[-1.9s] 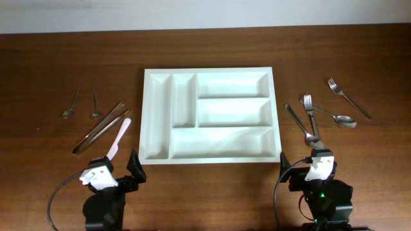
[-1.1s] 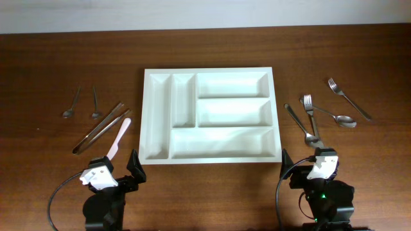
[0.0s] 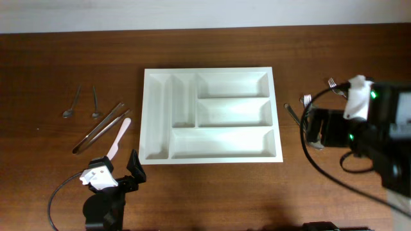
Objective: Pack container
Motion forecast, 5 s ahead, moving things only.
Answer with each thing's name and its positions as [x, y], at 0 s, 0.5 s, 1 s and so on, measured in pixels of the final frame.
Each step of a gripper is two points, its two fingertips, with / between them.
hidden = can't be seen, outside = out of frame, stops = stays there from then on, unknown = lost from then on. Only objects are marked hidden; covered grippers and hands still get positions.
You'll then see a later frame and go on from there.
large metal spoon: [330, 114] [330, 114] [330, 114] [330, 114] [330, 114] [330, 114] [330, 114] [325, 111] [320, 103] [323, 95] [324, 72]
robot's right gripper: [303, 116]/[343, 119] [317, 115]/[351, 126] [326, 102]/[355, 119] [335, 118]/[358, 139] [333, 105]/[356, 123] [340, 114]/[358, 133] [338, 113]/[352, 128] [341, 115]/[347, 122] [339, 115]/[339, 115] [343, 102]/[343, 102] [350, 79]/[350, 80]

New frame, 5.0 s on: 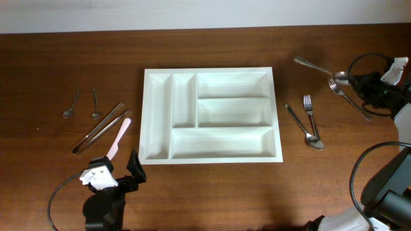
large metal spoon: [324, 71] [280, 65] [247, 83] [238, 94] [236, 89] stops
robot's right gripper: [350, 78]/[350, 78] [305, 66]/[305, 66] [271, 79]/[271, 79] [256, 86]/[263, 87] [263, 60]/[280, 64] [331, 69]/[355, 78] [330, 93]/[352, 101] [352, 97]/[373, 109] [338, 95]/[359, 104] [334, 100]/[354, 108] [327, 99]/[346, 106]

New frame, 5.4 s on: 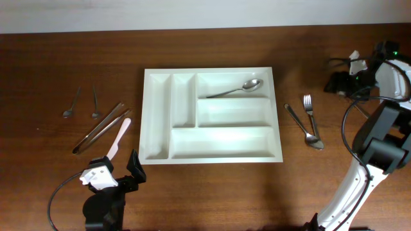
metal fork: [349, 99] [349, 99] [349, 99] [349, 99] [347, 100] [345, 101] [341, 100] [338, 98] [326, 85] [296, 76] [262, 88]
robot's right gripper: [325, 90]/[345, 95] [332, 84]/[354, 89] [337, 92]/[357, 98] [335, 95]/[354, 101] [329, 101]/[347, 109] [339, 100]/[344, 103] [341, 102]/[341, 102] [337, 100]/[337, 100] [341, 76]/[341, 76] [291, 71]/[291, 71] [247, 92]/[248, 92]

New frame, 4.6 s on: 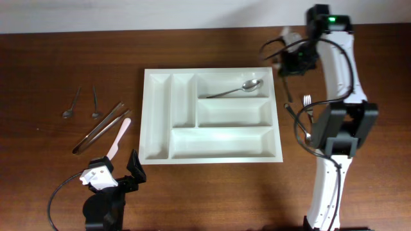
metal fork: [283, 77] [257, 91] [239, 106] [237, 113] [236, 117] stops
large metal spoon: [304, 128] [304, 128] [304, 128] [304, 128] [304, 128] [304, 128] [304, 128] [304, 128] [304, 128] [304, 128] [274, 132]
robot's right gripper: [280, 74]/[280, 74] [244, 96]/[244, 96] [235, 109]/[235, 109] [232, 117]/[235, 110] [232, 109]/[238, 101] [280, 64]/[298, 61] [295, 89]/[314, 88] [299, 103]/[317, 104] [303, 117]/[320, 119] [307, 119]/[313, 119] [310, 120]/[310, 120]

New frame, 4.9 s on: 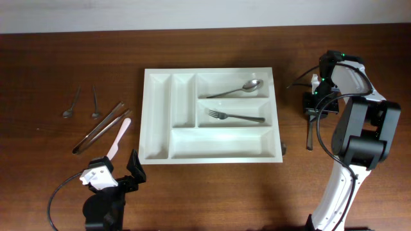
metal fork: [311, 123] [311, 123] [315, 90] [282, 88] [253, 91] [238, 114] stops
robot's right gripper: [310, 120]/[310, 120] [310, 119]/[310, 119] [314, 83]/[315, 83] [270, 76]/[270, 76] [247, 90]/[247, 90] [231, 118]/[231, 118] [225, 120]/[226, 99] [231, 85]/[248, 69] [285, 75]/[317, 72] [303, 71]/[335, 73] [296, 93]/[326, 96]

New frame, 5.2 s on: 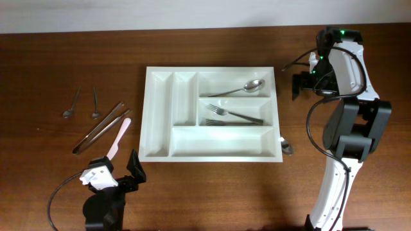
large metal spoon: [278, 132] [278, 132] [278, 132] [278, 132] [278, 132] [275, 130] [276, 130] [278, 125] [290, 120] [291, 93] [288, 64]
white cutlery tray: [211, 115] [211, 115] [211, 115] [211, 115] [211, 115] [202, 114] stops
robot's right gripper: [294, 98]/[322, 101] [307, 95]/[336, 101] [294, 124]/[321, 136] [298, 118]/[317, 141] [292, 127]/[304, 151] [272, 130]/[284, 152] [277, 144]/[282, 152] [281, 144]/[281, 144] [290, 141]/[290, 142] [301, 113]/[301, 113] [296, 77]/[296, 77]

